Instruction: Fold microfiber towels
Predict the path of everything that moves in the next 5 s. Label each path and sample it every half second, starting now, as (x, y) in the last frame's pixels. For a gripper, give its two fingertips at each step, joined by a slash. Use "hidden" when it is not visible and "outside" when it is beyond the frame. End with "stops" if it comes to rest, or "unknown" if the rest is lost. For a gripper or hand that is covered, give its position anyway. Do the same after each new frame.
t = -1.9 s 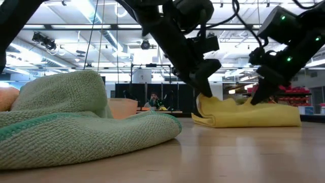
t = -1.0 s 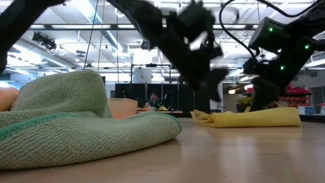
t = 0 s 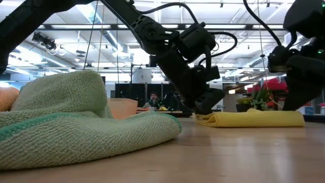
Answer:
yellow towel: (249, 119) (249, 119) (249, 119) (248, 119) (243, 118) (245, 119) (245, 119) (236, 119) (213, 118) (194, 117) (187, 117)
robot's left gripper: (211, 121)/(212, 121) (215, 106)/(215, 106) (225, 111)/(226, 111) (225, 115)/(225, 116) (209, 103)/(211, 104) (224, 82)/(227, 82) (248, 101)/(251, 101) (225, 120)/(230, 122) (193, 120)/(198, 122) (197, 83)/(202, 83) (144, 38)/(147, 39)
robot's right gripper: (286, 115)/(286, 115) (281, 101)/(281, 101) (295, 121)/(295, 121) (281, 111)/(281, 111) (285, 122)/(285, 122) (284, 88)/(284, 88) (299, 82)/(299, 82) (280, 86)/(280, 86) (257, 98)/(257, 98) (232, 90)/(232, 91) (216, 114)/(216, 114)

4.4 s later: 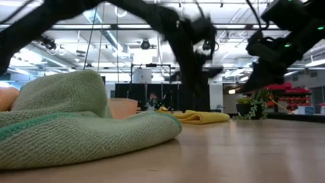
yellow towel: (196, 117) (188, 117) (181, 117) (176, 116) (176, 116) (176, 116) (178, 116) stops
robot's left gripper: (200, 96)/(205, 96) (156, 49)/(159, 51) (111, 38)/(114, 39) (110, 57)/(111, 57) (111, 49)/(111, 48) (110, 47)/(111, 45) (112, 45)/(112, 44) (112, 44)/(113, 43) (88, 68)/(88, 65) (88, 99)/(87, 98) (73, 115)/(71, 114)
robot's right gripper: (241, 92)/(242, 92) (219, 109)/(219, 109) (200, 117)/(200, 117) (181, 96)/(182, 96) (187, 90)/(187, 90) (193, 116)/(193, 116) (187, 98)/(187, 98) (191, 113)/(191, 113) (190, 84)/(190, 84) (210, 70)/(210, 70) (210, 69)/(210, 70)

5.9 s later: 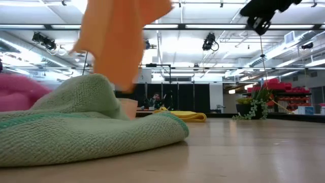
orange towel: (120, 31) (156, 60) (192, 89) (229, 118) (223, 117) (219, 116) (236, 98) (236, 94) (237, 92) stops
green towel: (83, 127) (83, 127) (83, 128) (83, 128) (79, 130) (55, 122) (56, 102) (64, 111) stops
pink towel: (19, 97) (19, 96) (19, 96) (19, 96) (15, 96) (5, 91) (2, 91) (6, 94) stops
robot's left gripper: outside outside (208, 0)/outside (151, 95)/(145, 91) (113, 120)/(98, 117) (64, 131)/(54, 132) (107, 35)/(103, 30) (165, 46)/(165, 43) (179, 93)/(179, 92) (191, 97)/(189, 95) (183, 116)/(182, 115)
robot's right gripper: (242, 14)/(242, 15) (280, 50)/(280, 50) (282, 69)/(282, 69) (262, 84)/(262, 84) (263, 116)/(265, 123) (258, 113)/(259, 115) (246, 31)/(246, 31) (244, 18)/(244, 18) (250, 15)/(250, 15) (254, 7)/(254, 7) (254, 8)/(254, 8)

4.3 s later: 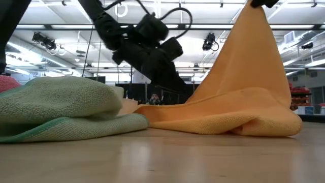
orange towel: (238, 90) (237, 91) (237, 91) (230, 66) (229, 53) (245, 88) (262, 125) (262, 125) (260, 125) (251, 131) (238, 141)
robot's left gripper: (194, 95)/(193, 93) (186, 112)/(184, 111) (176, 118)/(176, 118) (192, 44)/(192, 44) (175, 7)/(175, 6) (189, 12)/(185, 3) (182, 96)/(178, 94) (192, 126)/(191, 126) (183, 133)/(182, 133) (160, 142)/(160, 142) (150, 123)/(149, 123)
robot's right gripper: (254, 7)/(254, 7) (254, 8)/(254, 8) (258, 13)/(258, 13) outside outside outside outside outside (321, 92)/(320, 95) (311, 131)/(311, 132) (318, 112)/(318, 111)

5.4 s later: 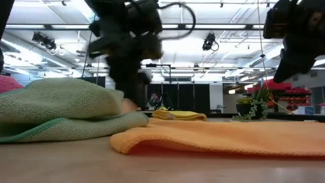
orange towel: (226, 137) (231, 136) (236, 135) (236, 135) (236, 135) (236, 135) (236, 135) (236, 135) (236, 136) (236, 137) (241, 134)
green towel: (64, 111) (51, 114) (38, 116) stops
pink towel: (6, 94) (4, 91) (1, 89) stops
robot's left gripper: (135, 110)/(134, 109) (46, 128)/(45, 128) (108, 55)/(106, 54) outside (246, 77)/(258, 73) (199, 110)/(211, 113) (187, 142)/(196, 153) (184, 146)/(191, 155) (182, 147)/(188, 156) (183, 148)/(186, 153) (183, 109)/(183, 109)
robot's right gripper: (277, 81)/(276, 83) (300, 134)/(299, 135) (291, 107)/(289, 108) outside outside outside outside outside outside outside outside

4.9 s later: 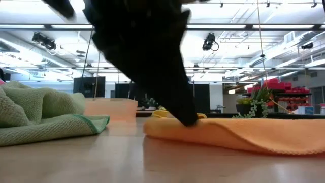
orange towel: (240, 134) (243, 137) (245, 138) (247, 139) (249, 121) (240, 102) (219, 86) (224, 95) (226, 106) (229, 117) (231, 126)
robot's left gripper: (191, 121)/(191, 121) (176, 71)/(178, 70) (198, 113)/(216, 117) (181, 155)/(192, 171) (184, 132)/(185, 133) (174, 79)/(174, 79) (85, 56)/(84, 55) (158, 56)/(158, 55) (159, 95)/(160, 95) (147, 108)/(147, 108) (150, 107)/(151, 108)

